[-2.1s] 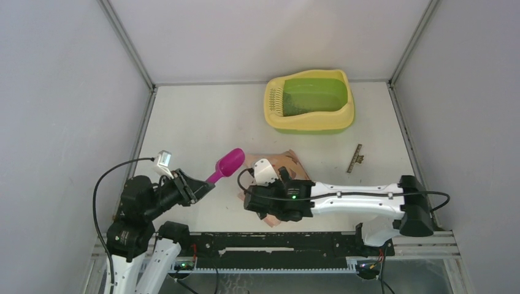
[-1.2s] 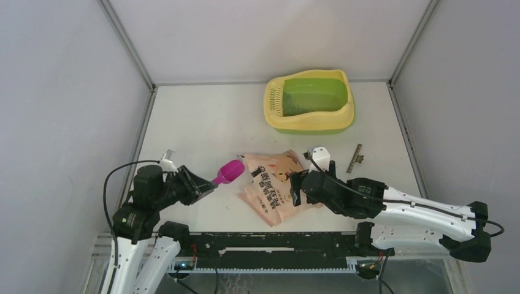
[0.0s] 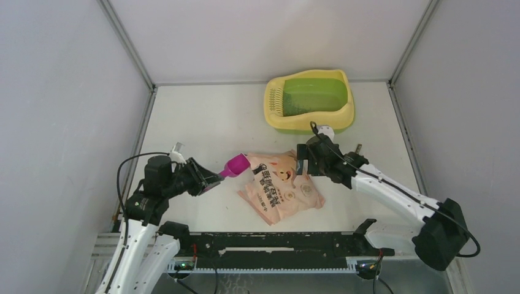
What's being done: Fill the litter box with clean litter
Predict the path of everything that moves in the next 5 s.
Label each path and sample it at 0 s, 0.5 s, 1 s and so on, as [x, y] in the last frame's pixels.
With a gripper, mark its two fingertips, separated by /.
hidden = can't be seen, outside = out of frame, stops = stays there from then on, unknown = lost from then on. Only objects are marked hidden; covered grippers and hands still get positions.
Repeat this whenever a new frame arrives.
magenta plastic scoop: [231, 169] [236, 167] [238, 169] [238, 181] [239, 193] [239, 199] [237, 203] [236, 208] [237, 202] [239, 194] [243, 201]
peach printed litter bag: [279, 185] [281, 184] [281, 185] [284, 190] [287, 195] [285, 197] [282, 200] [279, 202] [276, 199] [274, 194] [279, 197]
robot's left gripper: [220, 180]/[223, 177] [224, 178]/[226, 176] [225, 180]/[228, 178] [225, 194]/[227, 191] [226, 203]/[229, 201] [226, 211]/[229, 209] [226, 214]/[228, 212] [226, 217]/[228, 215] [227, 210]/[229, 208] [231, 203]/[233, 201] [236, 211]/[237, 209]
robot's right gripper: [298, 168]/[321, 167] [294, 170]/[315, 169] [292, 175]/[313, 170] [294, 171]/[316, 166] [312, 178]/[332, 185] [308, 183]/[327, 190] [294, 163]/[313, 165] [277, 167]/[290, 165] [266, 155]/[283, 150] [281, 199]/[300, 196] [297, 214]/[314, 220]

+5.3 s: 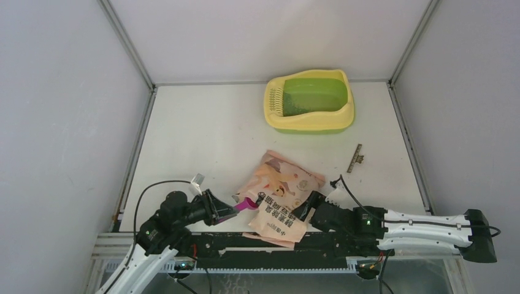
magenta plastic scoop: [245, 205] [247, 205] [253, 202] [256, 195] [259, 186] [257, 182] [257, 181] [263, 178] [269, 177] [274, 184] [272, 188]
peach printed litter bag: [281, 198] [279, 198] [281, 198] [282, 193] [284, 185] [283, 183] [283, 183] [282, 183] [282, 184] [288, 186] [293, 188]
robot's left gripper: [236, 212]/[238, 210] [239, 214]/[241, 212] [244, 208]/[246, 205] [247, 204]/[249, 201] [254, 190]/[255, 187] [246, 188]/[248, 185] [246, 189]/[247, 186] [253, 184]/[255, 181] [258, 180]/[260, 178] [263, 188]/[265, 186] [265, 192]/[267, 190]
robot's right gripper: [293, 213]/[308, 220] [297, 218]/[297, 218] [301, 212]/[309, 216] [307, 209]/[307, 209] [309, 197]/[317, 199] [312, 166]/[323, 167] [310, 149]/[322, 151] [298, 156]/[310, 158] [292, 161]/[304, 161] [301, 166]/[314, 166] [304, 180]/[317, 181]

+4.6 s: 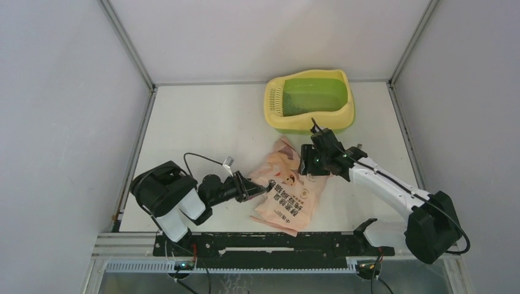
magenta plastic scoop: [275, 186] [271, 188] [268, 187] [259, 185] [254, 184] [261, 175] [261, 169] [263, 149] [271, 113] hidden hidden
peach printed litter bag: [290, 187] [294, 188] [296, 186] [294, 184] [292, 183] [299, 173] [299, 171] [294, 178] stops
robot's left gripper: [265, 189]/[266, 188] [262, 195]/[264, 193] [263, 192]/[264, 191] [247, 190]/[249, 188] [244, 191]/[246, 189] [244, 186]/[244, 184] [243, 182]/[242, 180] [245, 172]/[244, 170] [259, 101]/[260, 99] [279, 95]/[283, 94] [281, 109]/[286, 111]
robot's right gripper: [299, 171]/[311, 171] [306, 179]/[318, 180] [305, 176]/[317, 178] [305, 174]/[316, 176] [303, 173]/[315, 176] [303, 164]/[315, 167] [304, 164]/[315, 167] [303, 163]/[315, 166] [307, 160]/[321, 164] [309, 164]/[323, 168] [310, 166]/[323, 170]

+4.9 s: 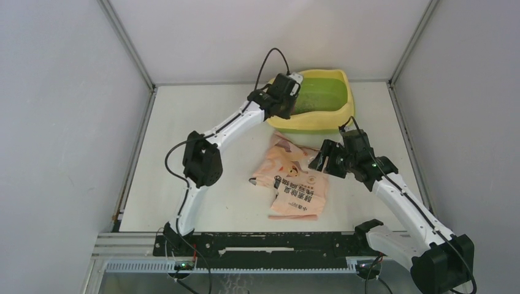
magenta plastic scoop: hidden [266, 91] [250, 152] [245, 192] [248, 196] [252, 196] [252, 192] [253, 188] [260, 181] [271, 175] [282, 170]
robot's left gripper: [283, 111]/[287, 112] [262, 98]/[267, 99] [231, 174]/[234, 173] [230, 204]/[232, 202] [233, 211]/[236, 208] [237, 204]/[239, 202] [238, 201]/[239, 199] [241, 195]/[243, 192] [254, 185]/[257, 182] [263, 181]/[266, 179] [277, 174]/[280, 172]
robot's right gripper: [310, 166]/[323, 170] [311, 164]/[324, 169] [304, 166]/[318, 169] [303, 172]/[318, 174] [305, 175]/[320, 177] [305, 175]/[319, 178] [306, 173]/[319, 176] [306, 171]/[320, 175] [314, 177]/[316, 177] [309, 185]/[309, 185] [303, 182]/[303, 182]

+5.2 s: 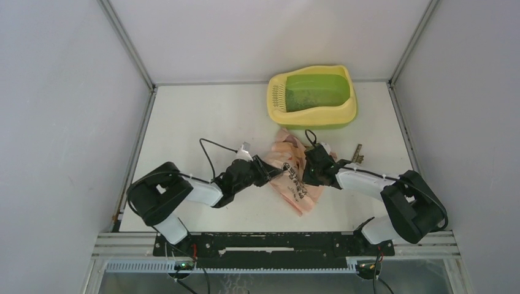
magenta plastic scoop: [286, 168] [281, 175] [273, 180] [273, 175] [267, 168] [268, 145] [283, 99] [285, 91] hidden [271, 89] [260, 127]
robot's left gripper: [280, 172]/[282, 170] [275, 181]/[277, 179] [265, 190]/[265, 188] [254, 189]/[255, 187] [256, 186]/[256, 185] [252, 159]/[253, 157] [273, 99]/[275, 97] [277, 100]/[281, 100] [284, 103]/[288, 106] [268, 99]/[273, 102] [239, 150]/[242, 150]

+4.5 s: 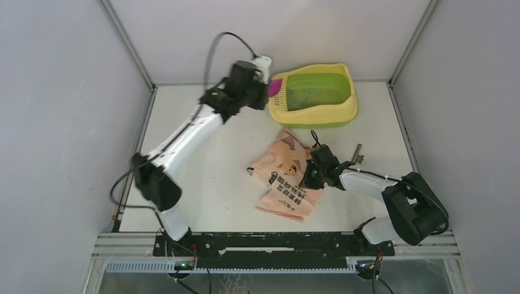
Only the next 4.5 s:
magenta plastic scoop: [271, 89] [259, 131] [246, 174] [240, 191] [243, 190] [247, 188] [252, 186] [259, 184] [267, 178] [265, 179]
robot's left gripper: [262, 97]/[267, 99] [238, 157]/[242, 156] [229, 187]/[232, 185] [227, 200]/[230, 198] [232, 194]/[235, 191] [234, 191]/[237, 189] [241, 193]/[243, 191] [252, 190]/[255, 188] [261, 184]/[264, 182] [258, 186]/[260, 184]
robot's right gripper: [300, 186]/[300, 186] [306, 187]/[306, 187] [303, 185]/[312, 188] [304, 185]/[314, 187] [304, 185]/[314, 187] [303, 185]/[314, 187] [305, 189]/[310, 190] [303, 193]/[303, 193] [302, 193]/[302, 193] [320, 150]/[330, 154]

